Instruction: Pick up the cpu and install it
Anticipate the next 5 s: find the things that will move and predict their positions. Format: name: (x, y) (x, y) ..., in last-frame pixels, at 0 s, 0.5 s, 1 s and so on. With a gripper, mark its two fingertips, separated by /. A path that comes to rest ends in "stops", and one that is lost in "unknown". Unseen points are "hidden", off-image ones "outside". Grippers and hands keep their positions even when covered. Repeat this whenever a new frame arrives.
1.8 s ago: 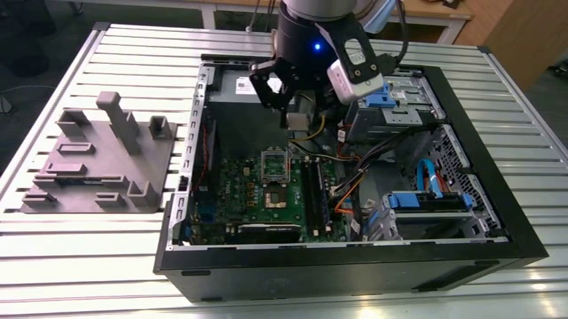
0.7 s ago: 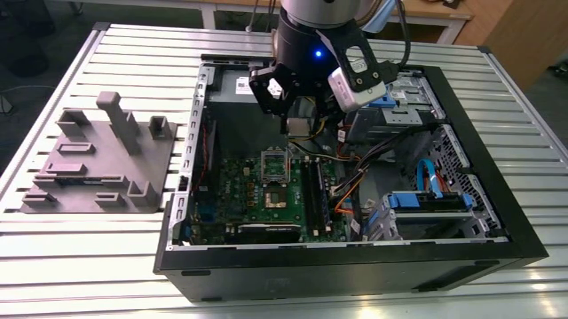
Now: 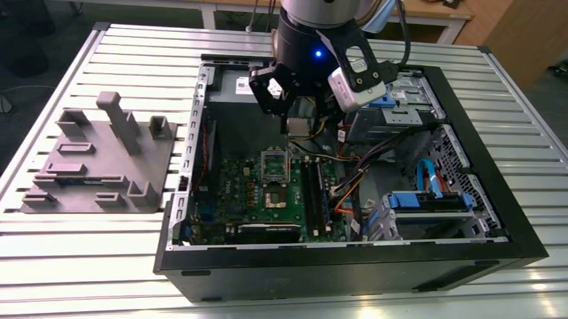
square silver CPU: (298, 127) (297, 130) (297, 135) (296, 138) (296, 139) (295, 140) (295, 141) (294, 145) (292, 151) (290, 158) (289, 164)
gripper: (313, 131)/(287, 131) (313, 134)/(287, 134) (312, 139)/(286, 139) (310, 143)/(285, 143) (310, 144)/(285, 144) (310, 144)/(285, 144) (310, 145)/(285, 145) (309, 151)/(284, 151) (307, 156)/(282, 157) (305, 163)/(280, 163) (304, 169)/(279, 170)

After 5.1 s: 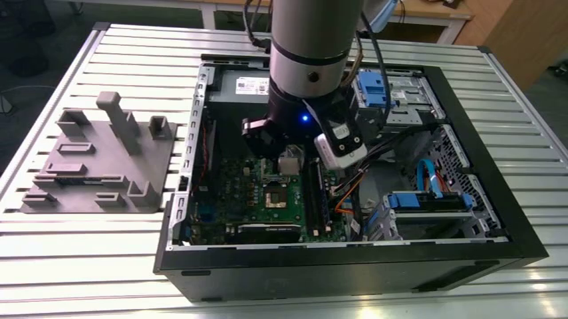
square silver CPU: (288, 166) (288, 169) (286, 174) (283, 178) (282, 181) (281, 183) (280, 185) (280, 188) (279, 190) stops
gripper: (303, 170)/(279, 171) (303, 174)/(279, 175) (301, 178)/(278, 179) (298, 182)/(275, 182) (298, 182)/(275, 183) (297, 185)/(274, 185) (296, 189)/(273, 189) (294, 192)/(271, 192) (293, 194)/(270, 195) (292, 197)/(270, 198) (290, 199)/(268, 199)

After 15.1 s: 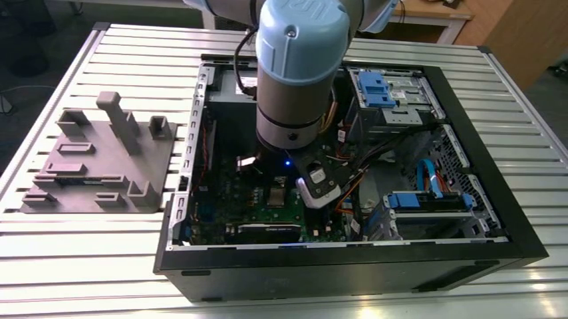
gripper: (288, 194)/(272, 194) (288, 191)/(273, 192) (283, 191)/(278, 191) (281, 191)/(280, 191) (281, 191)/(280, 191) (280, 191)/(280, 191) (281, 190)/(280, 190) (281, 185)/(281, 185) (282, 177)/(282, 177) (283, 170)/(282, 170) (283, 170)/(282, 170)

